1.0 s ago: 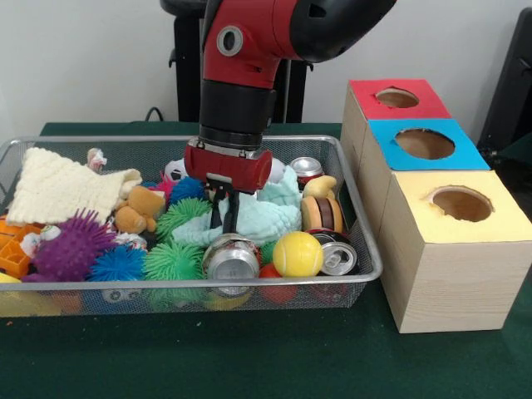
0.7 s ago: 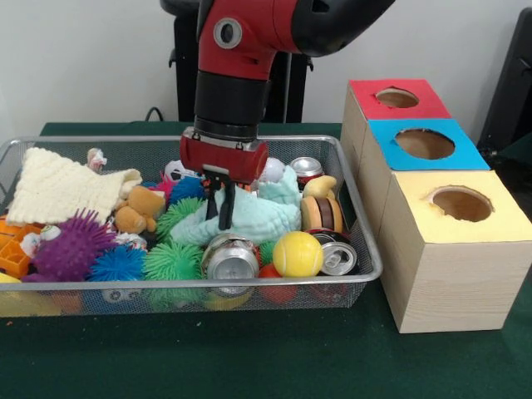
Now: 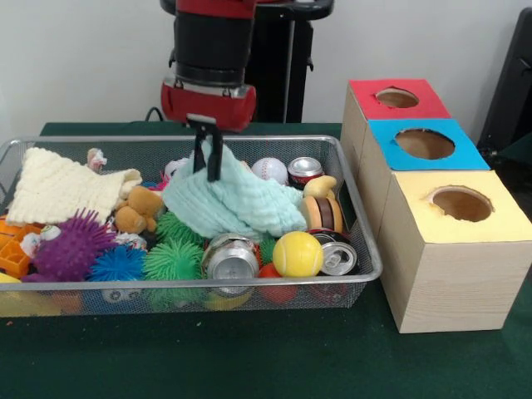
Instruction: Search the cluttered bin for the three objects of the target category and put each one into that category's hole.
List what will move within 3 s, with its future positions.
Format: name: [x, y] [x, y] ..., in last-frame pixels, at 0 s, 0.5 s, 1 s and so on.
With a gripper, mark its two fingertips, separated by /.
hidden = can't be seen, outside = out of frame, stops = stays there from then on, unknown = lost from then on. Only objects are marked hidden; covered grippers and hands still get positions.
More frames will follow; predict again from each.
mint green cloth: [230, 198] [185, 151] [121, 91] [122, 72] [120, 75] [120, 95] [120, 111]
gripper: [204, 179]/[204, 179] [148, 90]/[148, 90] [102, 6]/[102, 6] outside [91, 6]/[91, 6] [93, 18]/[93, 18] [112, 16]/[81, 10]

